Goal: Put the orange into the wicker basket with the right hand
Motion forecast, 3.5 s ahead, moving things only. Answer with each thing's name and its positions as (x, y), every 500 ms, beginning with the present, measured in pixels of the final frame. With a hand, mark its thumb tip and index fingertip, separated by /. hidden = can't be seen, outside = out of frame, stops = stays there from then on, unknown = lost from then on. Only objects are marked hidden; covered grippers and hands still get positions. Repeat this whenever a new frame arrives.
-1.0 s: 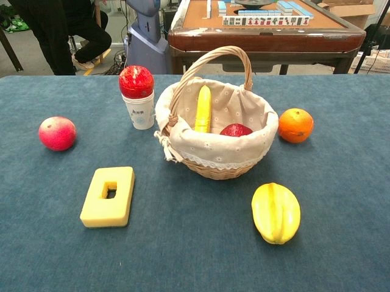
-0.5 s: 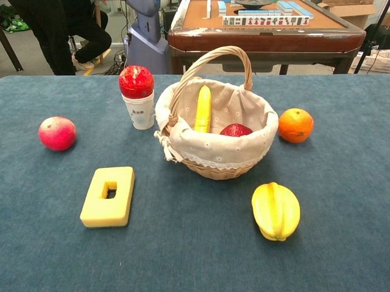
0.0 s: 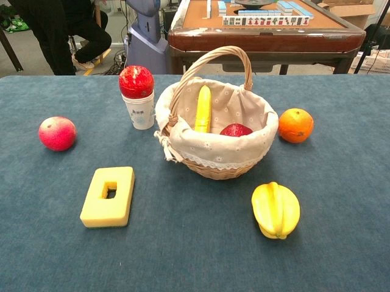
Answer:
orange: (296, 125) (296, 125) (296, 125) (299, 121) (318, 102) (308, 92) (245, 109) (193, 125)
right robot hand: outside (361, 135)/(327, 78) (311, 139)/(284, 94) (303, 139)/(280, 99) (322, 119)/(297, 83) (313, 111)/(285, 74) (283, 114)/(253, 69) (279, 109)/(249, 56)

